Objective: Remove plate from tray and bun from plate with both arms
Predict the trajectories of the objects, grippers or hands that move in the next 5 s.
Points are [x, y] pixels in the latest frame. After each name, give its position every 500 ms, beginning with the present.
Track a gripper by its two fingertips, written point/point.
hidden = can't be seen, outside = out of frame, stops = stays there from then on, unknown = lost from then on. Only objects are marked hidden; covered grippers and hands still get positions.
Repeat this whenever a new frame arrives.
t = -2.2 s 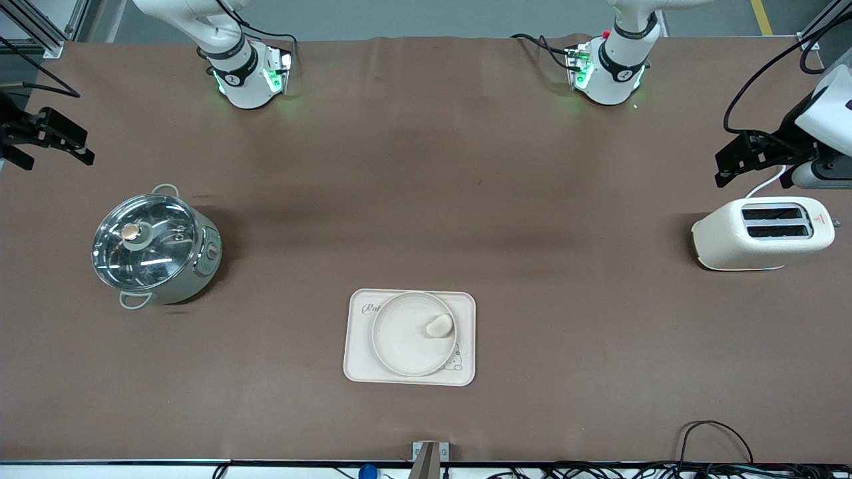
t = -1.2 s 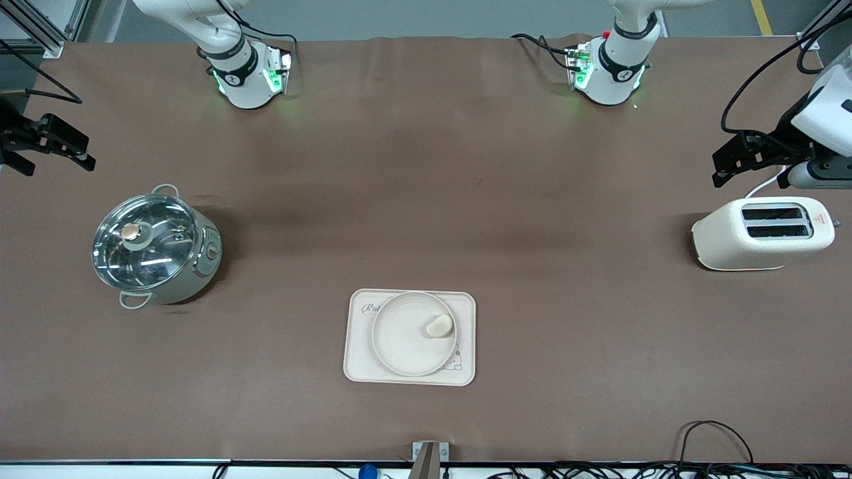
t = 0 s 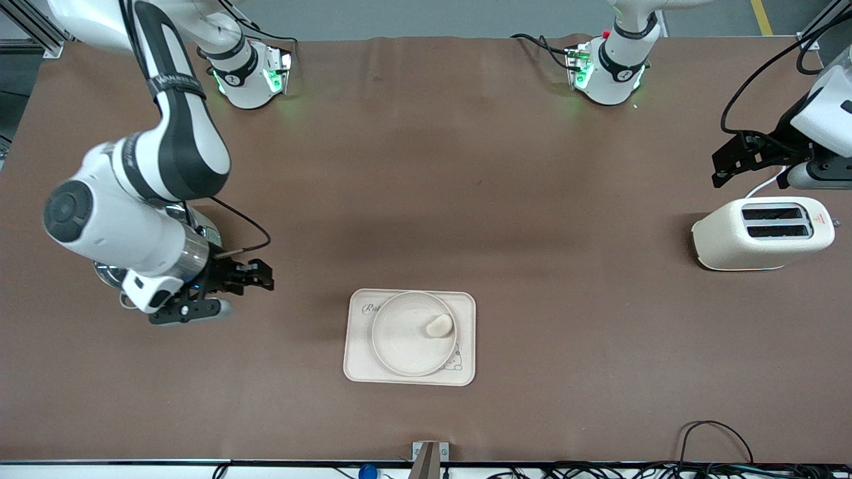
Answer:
round white plate: [414, 334] [414, 334] [414, 334] [414, 334] [414, 334] [414, 334] [414, 334] [409, 328] [404, 321] [429, 260] [440, 222]
small white bun: [439, 326] [439, 326] [439, 326] [439, 326] [439, 326] [439, 326] [439, 326] [436, 320] [432, 313] [453, 250] [460, 213]
robot's right gripper: [243, 290]/[272, 285] [293, 292]/[313, 288] [327, 303]/[345, 299] [357, 320]/[373, 319] [370, 334]/[385, 334] [372, 335]/[383, 335] [374, 335]/[379, 335] [372, 335]/[374, 334] [361, 327]/[362, 327] [390, 266]/[391, 265] [402, 230]/[403, 230]

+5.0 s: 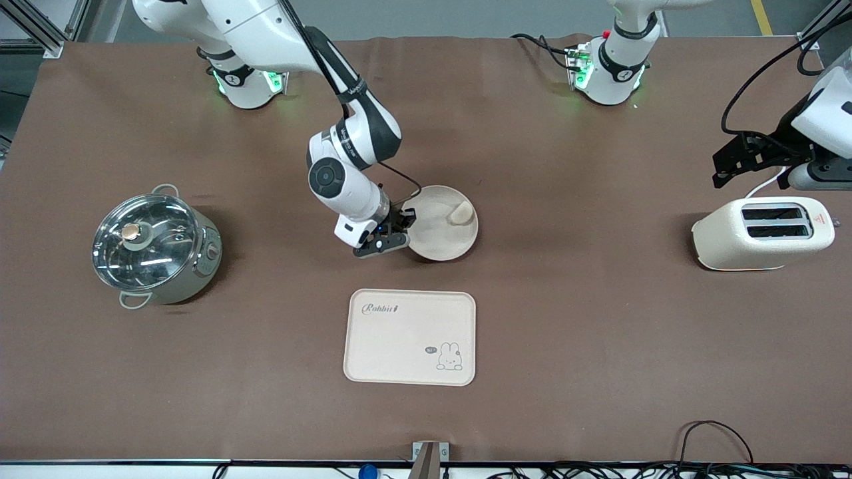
robot's left gripper: [718, 183]/[778, 184] [718, 183]/[777, 183] [676, 172]/[730, 178] [514, 202]/[560, 212] [434, 204]/[474, 210] [434, 203]/[469, 208] [435, 205]/[468, 208] [445, 209]/[462, 210] [452, 211]/[456, 211] [517, 236]/[521, 236] [609, 277]/[614, 277]
robot's right gripper: [402, 231]/[404, 230] [394, 228]/[402, 225] [359, 238]/[392, 230] [255, 246]/[296, 238] [126, 211]/[177, 208] [53, 174]/[106, 169] [37, 162]/[93, 160] [54, 161]/[108, 160] [55, 161]/[110, 160] [93, 170]/[145, 165] [47, 168]/[99, 167]

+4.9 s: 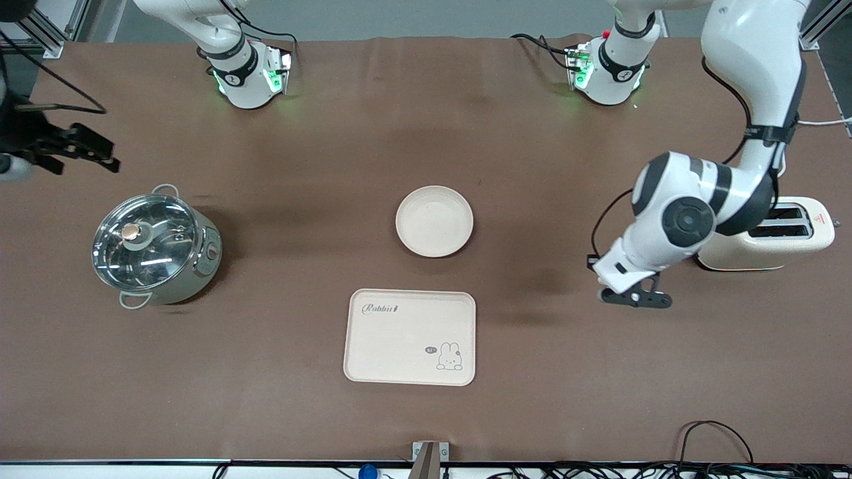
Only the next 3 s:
robot's left gripper: [605, 274]/[608, 274] [604, 287]/[624, 287] [615, 305]/[654, 306] [648, 294]/[696, 295] [684, 232]/[740, 231] [735, 186]/[796, 187] [733, 181]/[793, 182]
robot's right gripper: [61, 169]/[113, 167] [36, 165]/[89, 165] [40, 157]/[93, 157] [44, 157]/[97, 155] [48, 157]/[101, 155] [41, 151]/[95, 149] [46, 145]/[100, 142]

